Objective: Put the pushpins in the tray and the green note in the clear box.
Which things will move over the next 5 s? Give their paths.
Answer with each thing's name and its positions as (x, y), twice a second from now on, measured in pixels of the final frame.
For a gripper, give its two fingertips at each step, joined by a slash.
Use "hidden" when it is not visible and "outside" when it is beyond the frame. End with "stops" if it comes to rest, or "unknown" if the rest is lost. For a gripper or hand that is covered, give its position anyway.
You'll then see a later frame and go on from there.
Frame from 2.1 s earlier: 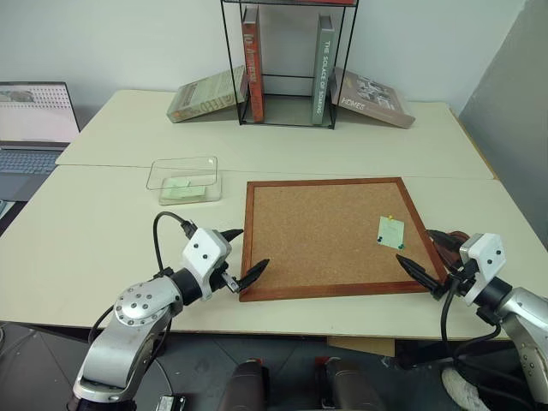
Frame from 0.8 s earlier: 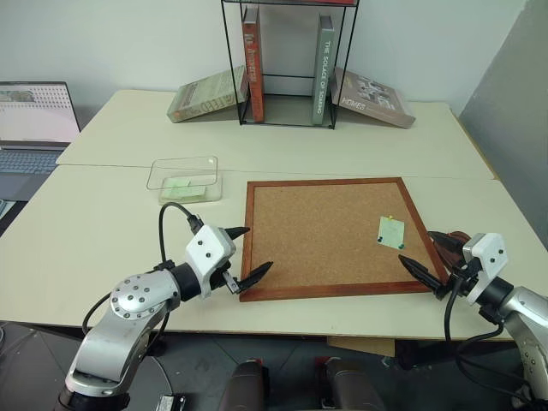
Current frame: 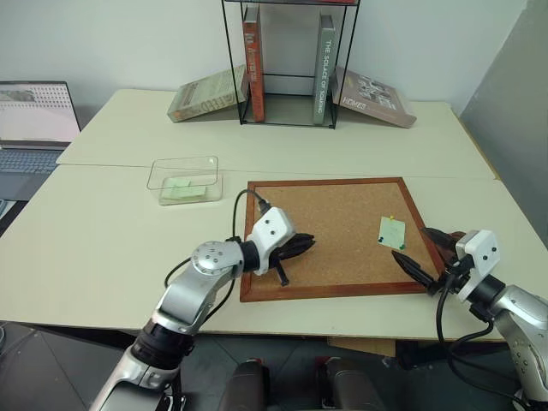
yellow pushpin: (390, 218) hidden hidden (390, 213) (390, 202) hidden hidden hidden hidden hidden hidden
left gripper: (314, 236)/(315, 241) (325, 242)/(326, 245) (328, 248)/(330, 251) stops
right gripper: (391, 250)/(422, 228) (388, 234)/(407, 221) (385, 217)/(389, 215) (386, 216)/(391, 212) (387, 203)/(391, 200) (436, 206)/(439, 204) (460, 247)/(463, 244) (448, 237)/(475, 226) (424, 238)/(447, 227) (410, 243)/(422, 237) (398, 244)/(401, 241)

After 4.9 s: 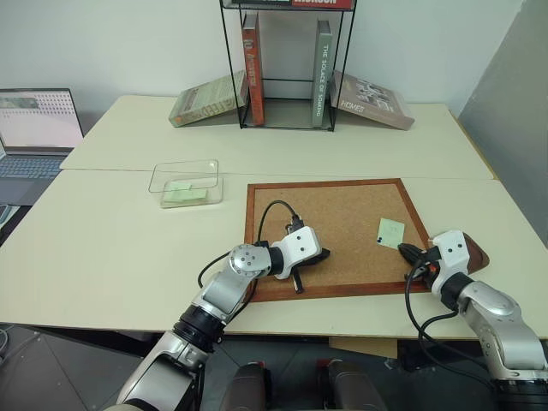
green pushpin: (401, 247) (400, 230) hidden hidden (459, 241) hidden (459, 241) stops
dark blue pushpin: (379, 240) (379, 240) (379, 240) (379, 240) (379, 240) (379, 240) (379, 240) (380, 239) (380, 234) (374, 218) (362, 225)
green note: (390, 233) (391, 233) (391, 234) (391, 234) (391, 234) (391, 234) (391, 234) (392, 234) (393, 228) (388, 209) (376, 212)
left gripper: (329, 250)/(330, 253) (329, 250)/(330, 253) (330, 250)/(330, 253) (330, 250)/(330, 253) (330, 251)/(331, 253) (331, 251)/(332, 253) (331, 251)/(332, 253) (332, 251)/(332, 254) (332, 252)/(333, 254) (331, 244)/(334, 248) (327, 215)/(338, 226)
right gripper: (398, 247)/(402, 244) (397, 230)/(401, 228) (433, 226)/(437, 223) (452, 250)/(456, 247) (448, 248)/(465, 238) (414, 239)/(435, 228) (374, 243)/(390, 233) (376, 239)/(380, 235) (377, 234)/(381, 231) (371, 219)/(375, 215) (360, 226)/(362, 222)

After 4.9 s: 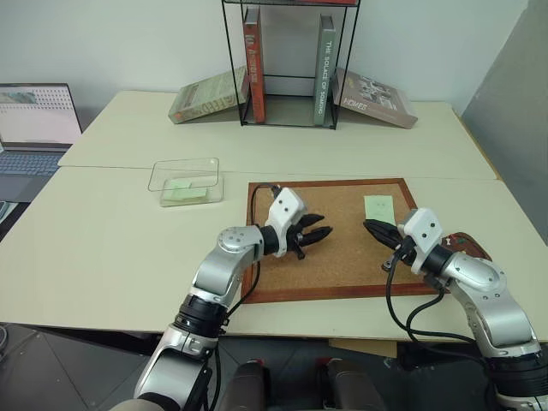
dark blue pushpin: (366, 223) (350, 233) (343, 236) (341, 236) (341, 232) (347, 224) hidden hidden hidden hidden hidden
green note: (379, 212) (362, 217) (353, 218) (350, 218) (342, 216) (336, 214) (334, 207) (334, 206) (335, 208) (322, 192) (227, 166)
left gripper: (325, 217)/(333, 229) (337, 208)/(359, 218) (349, 210)/(364, 214) (353, 210)/(359, 212) (347, 207)/(351, 209) (341, 205)/(344, 206) (340, 197)/(343, 199) (340, 197)/(344, 198) (341, 198)/(344, 200) (328, 181)/(332, 183) (232, 155)/(236, 156)
right gripper: (363, 223)/(366, 220) (347, 234)/(350, 230) (340, 238)/(343, 233) (338, 237)/(340, 232) (338, 234)/(340, 229) (344, 226)/(347, 222) (421, 251)/(423, 247) (447, 256)/(453, 250) (440, 248)/(453, 238) (410, 214)/(440, 197) (314, 203)/(335, 174)

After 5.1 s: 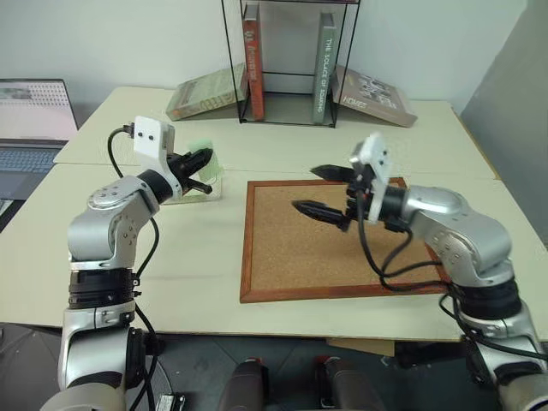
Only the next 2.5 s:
green note: (204, 160) (181, 159) (183, 163) (193, 169) (194, 183) (194, 183)
left gripper: (208, 150)/(212, 151) (184, 148)/(188, 149) (184, 156)/(191, 157) (170, 153)/(200, 163) (166, 154)/(199, 164) (173, 140)/(205, 155)
right gripper: (291, 203)/(310, 170) (273, 214)/(291, 180) (269, 216)/(287, 182) (268, 215)/(286, 182) (267, 214)/(287, 180) (276, 209)/(296, 176)

